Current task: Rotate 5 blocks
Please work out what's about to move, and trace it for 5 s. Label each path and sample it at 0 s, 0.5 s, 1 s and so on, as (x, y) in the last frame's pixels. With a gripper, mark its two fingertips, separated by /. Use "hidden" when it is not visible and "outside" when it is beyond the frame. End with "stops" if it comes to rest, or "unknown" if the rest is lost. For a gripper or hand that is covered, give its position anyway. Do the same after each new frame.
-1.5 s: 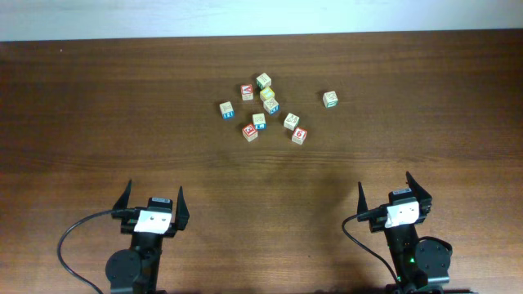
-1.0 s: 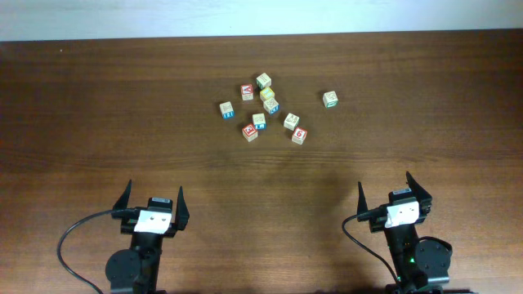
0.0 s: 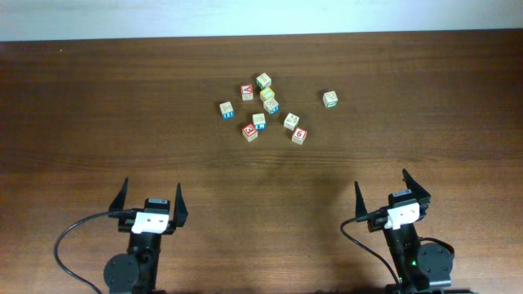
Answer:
block with red 6: (299, 136) (299, 136) (299, 136) (299, 136) (299, 136) (299, 136) (299, 136) (302, 140) (308, 151) (313, 161) (315, 166)
robot's left gripper: (129, 179)/(176, 184) (122, 162)/(172, 168) (126, 102)/(173, 115) (152, 77)/(191, 89) (169, 93)/(203, 101) (134, 100)/(175, 91) (132, 104)/(173, 91) (136, 109)/(175, 95) stops
robot's right gripper: (357, 182)/(401, 170) (364, 163)/(412, 147) (341, 113)/(381, 87) (328, 92)/(360, 75) (319, 93)/(350, 84) (293, 97)/(317, 99) (294, 125)/(314, 131) (296, 133)/(308, 135) (306, 154)/(317, 154) (307, 163)/(325, 162) (308, 162)/(324, 163)

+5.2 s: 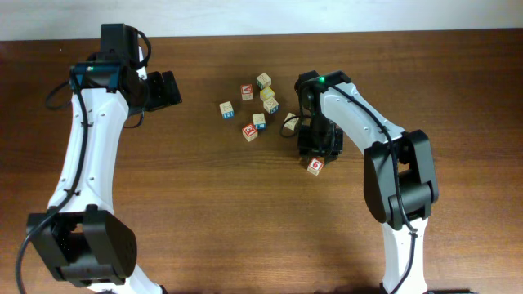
cream picture block: (292, 122) (292, 122) (292, 122) (292, 122) (292, 122) (292, 122) (292, 122) (292, 124) (292, 132) (292, 154) (294, 162)
robot's right gripper: (308, 161)/(323, 163) (309, 163)/(324, 165) (310, 168)/(324, 170) (308, 166)/(322, 166) (310, 166)/(320, 165) (306, 164)/(321, 162) (288, 112)/(305, 113) (281, 119)/(295, 124) (285, 131)/(296, 133) (286, 156)/(298, 156) (290, 163)/(305, 163)

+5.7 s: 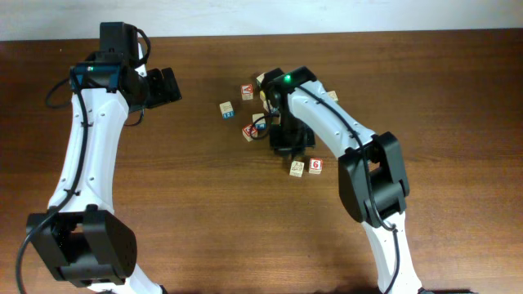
cream picture block: (297, 168) (300, 168) (303, 168) (307, 168) stops
red-topped letter block: (250, 132) (250, 132) (250, 132) (250, 132) (250, 132) (250, 132) (250, 133) (259, 146) (283, 157) (293, 165) (295, 170)
robot's right gripper: (286, 160)/(290, 160) (281, 173)/(285, 173) (289, 172)/(292, 172) (299, 168)/(302, 168) (271, 129)/(287, 126) (241, 127)/(256, 122) (241, 132)/(255, 127) (250, 141)/(259, 138) (278, 154)/(288, 151) (285, 163)/(296, 161) (284, 163)/(297, 160)

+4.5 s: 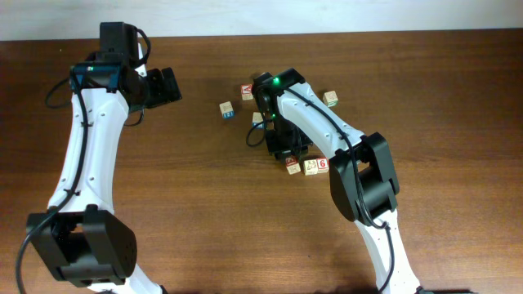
blue-sided block A: (258, 120) (258, 120) (258, 120) (258, 120) (258, 120) (261, 124) (277, 151) (280, 165) stops
robot's right gripper: (285, 163)/(296, 161) (284, 163)/(297, 160) (266, 100)/(281, 99) (252, 107)/(268, 109) (251, 114)/(265, 115) (254, 120)/(263, 121) (274, 153)/(283, 153) (274, 167)/(284, 166) (268, 159)/(282, 157) (278, 104)/(298, 104) (285, 85)/(305, 84)

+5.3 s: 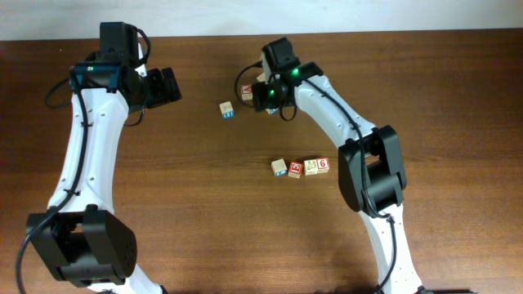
blue-sided block B: (271, 105) (271, 106) (268, 110) hidden hidden (264, 145) (261, 162) (265, 167) stops
robot's left gripper: (135, 105)/(175, 91) (135, 105)/(175, 91) (135, 105)/(175, 91) (135, 105)/(175, 91) (135, 105)/(175, 91) (135, 105)/(175, 91) (135, 105)/(175, 91) (135, 105)/(175, 91) (135, 105)/(175, 91) (135, 104)/(175, 90) (150, 105)/(172, 96)
robot's right gripper: (254, 102)/(272, 98) (257, 104)/(275, 99) (259, 106)/(275, 102) (261, 110)/(272, 107) (260, 117)/(268, 116) (258, 143)/(267, 143) (256, 159)/(265, 158) (259, 162)/(272, 160) (255, 148)/(266, 146) (280, 78)/(294, 76) (334, 115)/(350, 115)

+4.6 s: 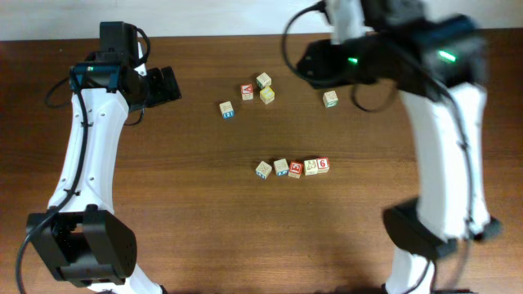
block with red 6: (323, 165) (323, 165) (323, 165) (323, 165) (323, 165) (321, 165) (315, 164) (316, 164) (315, 164) (313, 163) (311, 163)
cream picture block: (311, 167) (311, 167) (311, 167) (311, 167) (311, 167) (309, 166) (303, 165) stops
robot's left gripper: (135, 104)/(175, 90) (159, 103)/(173, 98) (209, 126)/(209, 126) (233, 151)/(233, 151) (243, 160)/(243, 160) (252, 163)/(252, 163) (262, 164)/(262, 164) (249, 162)/(249, 162) stops
robot's right gripper: (298, 71)/(315, 68) (333, 123)/(348, 123) (332, 149)/(340, 150) (340, 153)/(345, 154) (337, 167)/(341, 168) (326, 171)/(330, 172) (320, 173)/(324, 174) (321, 174)/(323, 174) (334, 170)/(336, 171) (331, 162)/(333, 162) (318, 159)/(320, 159)

